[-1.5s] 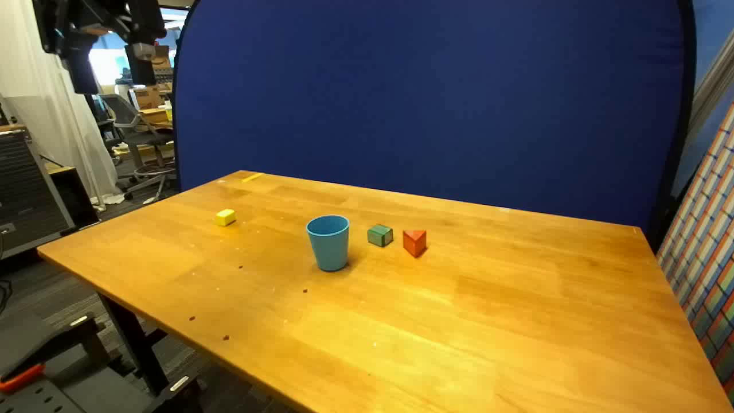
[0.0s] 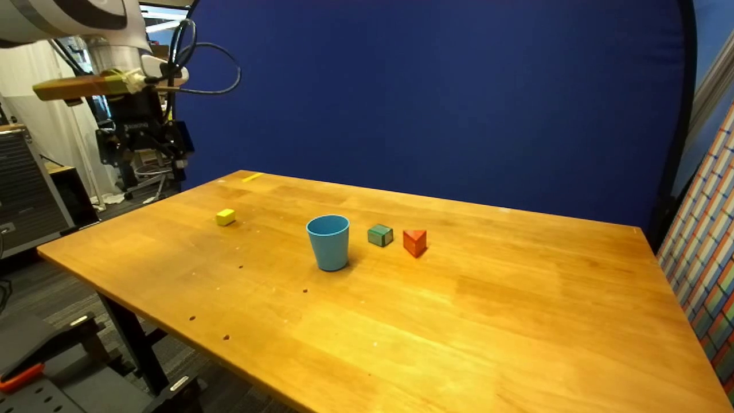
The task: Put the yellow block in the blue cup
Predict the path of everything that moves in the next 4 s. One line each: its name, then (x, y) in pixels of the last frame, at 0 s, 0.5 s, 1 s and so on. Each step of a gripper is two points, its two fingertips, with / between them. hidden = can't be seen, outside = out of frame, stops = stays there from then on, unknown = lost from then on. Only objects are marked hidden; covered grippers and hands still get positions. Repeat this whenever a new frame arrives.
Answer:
yellow block: (226, 217) (226, 217) (226, 217) (235, 208) (246, 199) (272, 184) (304, 166) hidden hidden
gripper: (181, 182)/(135, 187) (213, 201)/(174, 206) (235, 205)/(199, 210) (242, 216)/(214, 220) (250, 213)/(237, 215) (279, 165)/(267, 168) (312, 159)/(299, 162) (316, 196)/(303, 198) (327, 199)/(309, 200)

